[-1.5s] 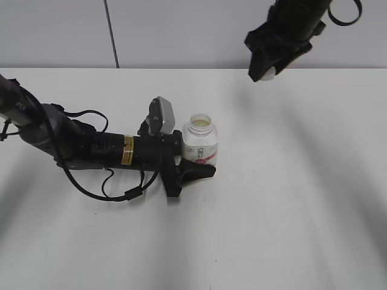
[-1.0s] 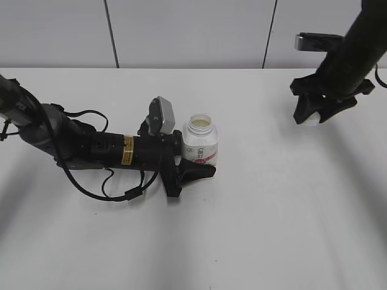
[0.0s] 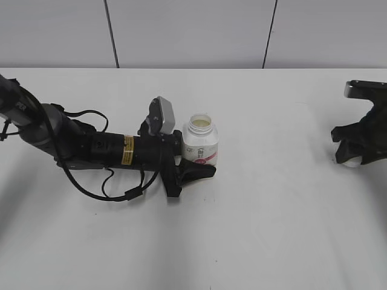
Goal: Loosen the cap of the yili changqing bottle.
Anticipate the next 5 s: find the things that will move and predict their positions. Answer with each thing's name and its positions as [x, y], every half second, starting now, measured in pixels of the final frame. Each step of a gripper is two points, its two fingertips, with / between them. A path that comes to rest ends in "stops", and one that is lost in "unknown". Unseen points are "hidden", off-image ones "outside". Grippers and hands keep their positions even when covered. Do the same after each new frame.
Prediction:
robot's left gripper: [210, 156]/[214, 171] [210, 156]/[214, 171] [210, 156]/[214, 171] [209, 154]/[215, 174] [211, 138]/[217, 161] [213, 109]/[221, 131] [180, 66]/[196, 86] [92, 25]/[122, 42] [45, 70]/[80, 78] [24, 97]/[62, 98] outside/[31, 113]
robot's right gripper: [341, 160]/[361, 161] [340, 164]/[360, 164] [336, 164]/[363, 165] [339, 136]/[366, 137] [339, 137]/[366, 138] [343, 122]/[371, 124] [354, 92]/[383, 93] [359, 86]/outside [361, 100]/outside [381, 121]/outside outside

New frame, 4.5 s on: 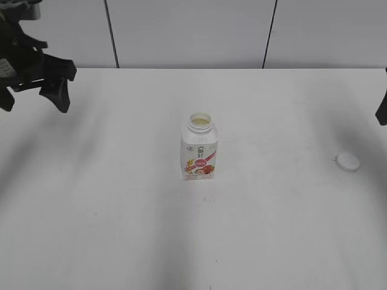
robot's left gripper: [22, 98]/[61, 100] outside/[30, 112] outside outside stops
robot's right gripper: [382, 121]/outside outside outside outside stops

